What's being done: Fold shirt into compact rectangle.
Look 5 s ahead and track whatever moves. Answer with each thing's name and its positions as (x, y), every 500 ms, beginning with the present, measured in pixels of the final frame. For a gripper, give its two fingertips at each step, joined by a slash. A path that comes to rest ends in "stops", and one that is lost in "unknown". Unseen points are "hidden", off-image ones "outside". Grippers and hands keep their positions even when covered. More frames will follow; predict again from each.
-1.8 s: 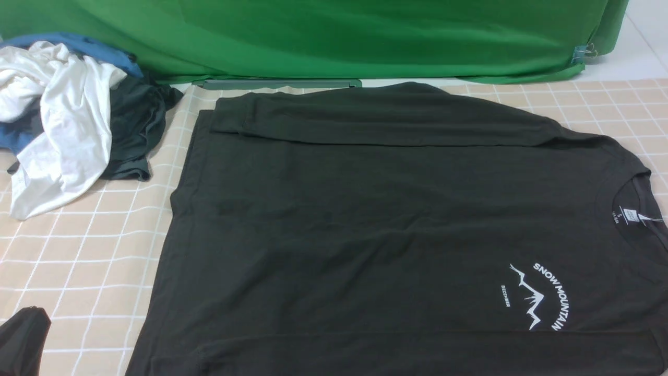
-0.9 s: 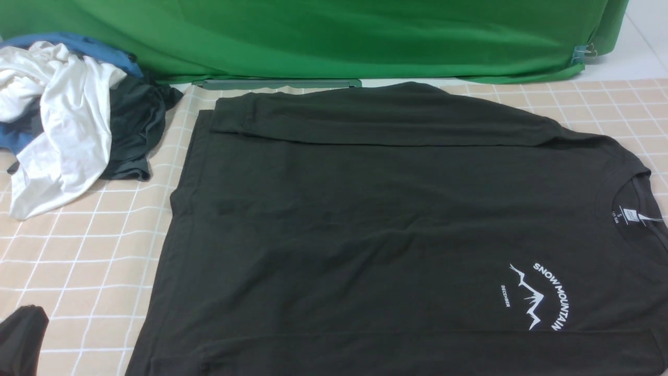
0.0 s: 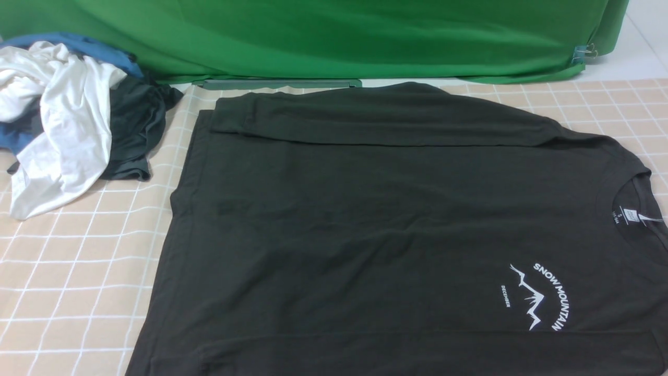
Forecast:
robot's left gripper: outside (94, 295)/(96, 295) (152, 369)/(155, 369) (148, 362)/(189, 369) (171, 369)/(174, 370) (155, 272)/(159, 273) (164, 175)/(167, 176) (172, 166)/(176, 166) (156, 158)/(179, 164) (219, 304)/(221, 304) (208, 353)/(210, 354)
robot's right gripper: outside outside (583, 201)/(586, 200) (555, 193)/(559, 191) (554, 192)/(559, 189) (553, 190)/(559, 187) (552, 190)/(560, 186) (552, 198)/(562, 193) (620, 254)/(633, 251) (523, 318)/(564, 307) (511, 334)/(538, 326)

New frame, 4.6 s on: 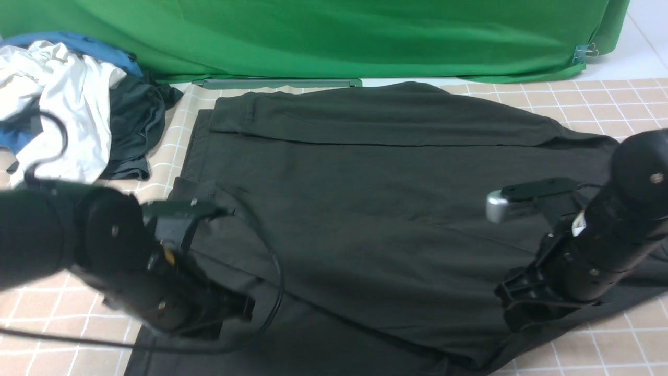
robot's left gripper: (215, 327)/(217, 327) (209, 355)/(210, 355) (209, 355)/(211, 355) (209, 356)/(211, 356) (209, 356)/(211, 356) (208, 355)/(210, 355) (183, 154)/(185, 153) (206, 109)/(226, 108) (217, 123)/(244, 123) (229, 121)/(232, 121) (205, 87)/(208, 87)
robot's right gripper: (512, 322)/(553, 311) (522, 332)/(532, 329) (553, 335)/(556, 333) (501, 356)/(526, 338) (529, 347)/(532, 345) outside outside/(579, 375) (564, 347)/(566, 346) (563, 347)/(566, 345) (563, 347)/(566, 345) (575, 331)/(578, 329)

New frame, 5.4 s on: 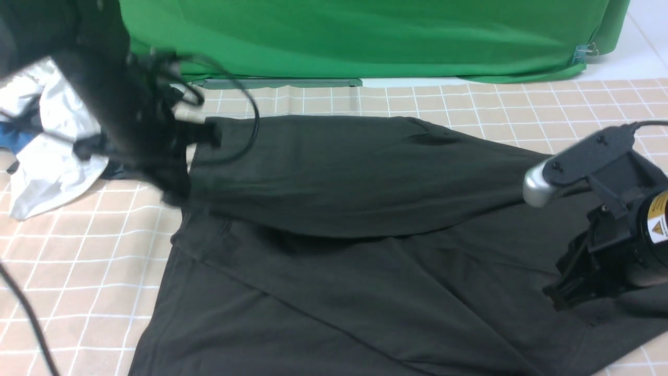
dark long-sleeved shirt: (394, 257) (394, 257) (394, 257) (394, 257) (394, 257) (394, 256) (386, 251) (386, 251) (387, 250) (385, 246) (382, 243)
robot's left gripper: (180, 183)/(183, 183) (172, 248)/(181, 247) (156, 173)/(179, 173) (172, 84)/(181, 84) (196, 120)/(228, 120) (223, 119)/(225, 119) (196, 100)/(198, 100) (196, 100)/(199, 100) (196, 101)/(198, 101) (189, 91)/(191, 91) (146, 58)/(157, 60)
robot's right gripper: (569, 272)/(572, 270) (585, 229)/(591, 227) (620, 157)/(627, 156) (597, 143)/(613, 142) (593, 145)/(611, 143) (606, 126)/(625, 126) (637, 126)/outside (576, 164)/(612, 171) (585, 141)/(588, 142) (597, 122)/(603, 123) (613, 104)/(647, 107)

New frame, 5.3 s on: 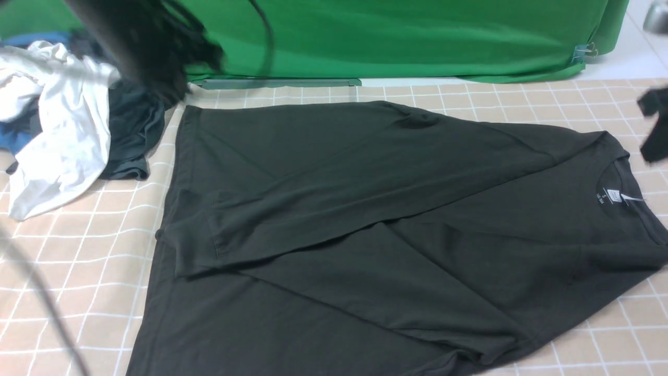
robot's left gripper: (178, 91)/(179, 91) (212, 325)/(214, 325) (211, 334)/(212, 334) (208, 340)/(210, 340) (200, 348)/(202, 349) (198, 352)/(200, 352) (198, 352)/(200, 352) (195, 357)/(197, 357) (169, 324)/(171, 324) (176, 227)/(181, 226) (194, 263)/(229, 261)
robot's right gripper: (648, 155)/(652, 155) (553, 277)/(595, 271) (559, 265)/(569, 263) (605, 276)/(609, 274) (600, 255)/(616, 250) (539, 324)/(570, 307) (517, 335)/(523, 331) (558, 371)/(561, 369) outside/(582, 364) (552, 299)/(555, 297) (548, 292)/(550, 290)

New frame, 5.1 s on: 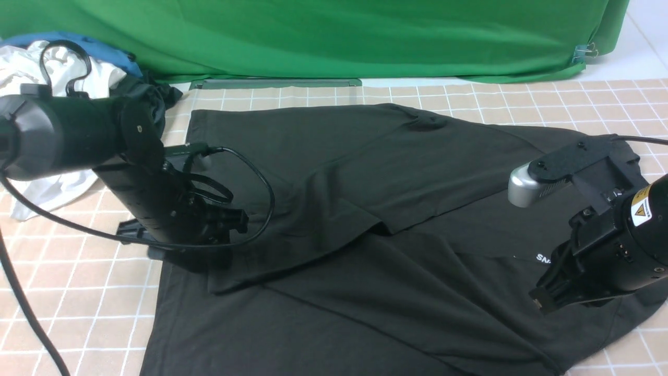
dark long-sleeved shirt: (391, 249) (388, 247) (385, 245) (384, 244) (384, 244) (384, 244) (384, 244) (384, 244) (384, 244) (379, 250) (372, 258)
robot's left gripper: (199, 263)/(228, 262) (195, 224)/(199, 224) (179, 221)/(184, 221) (130, 236)/(147, 237) outside outside outside outside outside outside outside
robot's right gripper: (547, 291)/(550, 290) (544, 286)/(547, 284) (541, 281)/(544, 279) (617, 255)/(621, 254) (604, 274)/(644, 275) (599, 273)/(603, 273) (650, 284)/(654, 284) (580, 283)/(589, 280) (560, 280)/(570, 277) (570, 313)/(598, 304) (532, 354)/(571, 327)

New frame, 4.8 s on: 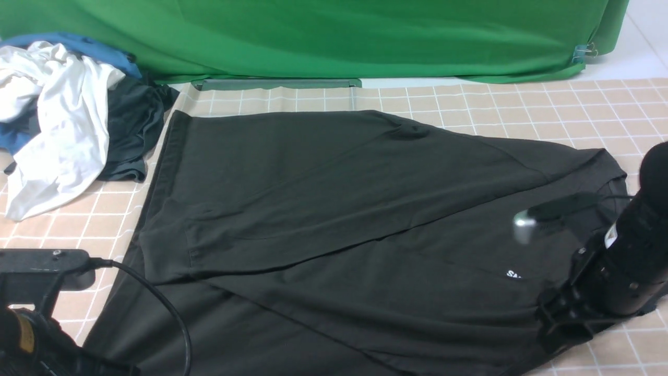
dark long-sleeved shirt: (372, 258) (373, 259) (373, 224) (373, 190) (374, 169) stops
robot's left gripper: outside outside (105, 270)/(109, 270) (110, 117)/(113, 116) (154, 95)/(156, 94) (163, 105)/(166, 104) (163, 106)/(165, 105) (145, 98)/(164, 89) (243, 109)/(244, 109) (278, 140)/(279, 140) (271, 97)/(272, 97)
robot's right gripper: (548, 342)/(592, 325) (542, 365)/(572, 338) (557, 304)/(561, 301) (546, 175)/(550, 172) (488, 112)/(493, 110) (431, 108)/(435, 106) (399, 126)/(401, 125) (394, 95)/(396, 94) (417, 58)/(419, 56) (418, 62)/(421, 61) (420, 70)/(422, 69)

